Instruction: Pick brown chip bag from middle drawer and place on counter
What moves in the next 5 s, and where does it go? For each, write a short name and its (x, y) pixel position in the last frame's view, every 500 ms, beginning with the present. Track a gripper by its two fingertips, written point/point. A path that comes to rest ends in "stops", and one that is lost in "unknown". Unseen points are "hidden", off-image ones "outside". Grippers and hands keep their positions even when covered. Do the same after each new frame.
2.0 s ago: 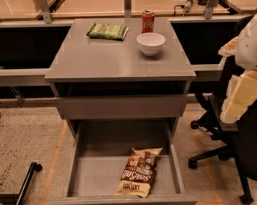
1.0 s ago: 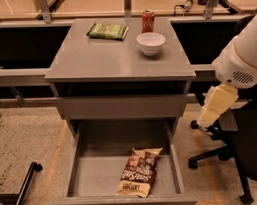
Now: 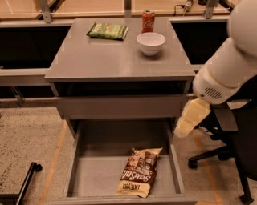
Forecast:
robot gripper with yellow fingers: (179, 134)/(181, 123) (156, 147)/(161, 136) (145, 151)/(153, 141) (142, 152)/(151, 142) (137, 151)/(149, 143) (132, 151)/(147, 143) (131, 153)/(146, 145) (124, 153)/(145, 146) (123, 155)/(151, 150) (125, 159)/(159, 155) (130, 165)/(162, 163)

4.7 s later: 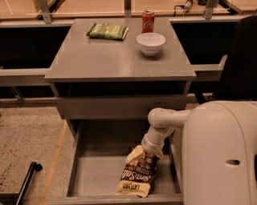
brown chip bag: (139, 172) (139, 172) (137, 172) (133, 172) (131, 171) (136, 163) (141, 152) (147, 136) (160, 117) (167, 95) (167, 86)
robot gripper with yellow fingers: (127, 161)/(161, 158) (132, 166)/(162, 165) (136, 169)/(158, 169) (141, 169)/(151, 170) (142, 169)/(147, 171) (142, 161)/(146, 162) (144, 149)/(148, 149) (151, 132)/(155, 131) (165, 109)/(169, 107) (173, 85)/(177, 82) (173, 74)/(177, 71)

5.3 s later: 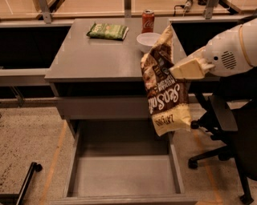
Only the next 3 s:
brown chip bag: (165, 84) (142, 63) (122, 47) (104, 35) (86, 22) (96, 37) (106, 52)
robot gripper with yellow fingers: (171, 71)/(174, 68) (145, 48)/(149, 45) (124, 30)/(128, 28) (106, 16)/(110, 14) (88, 2)/(92, 0) (82, 7)/(90, 1) (76, 12)/(89, 2)

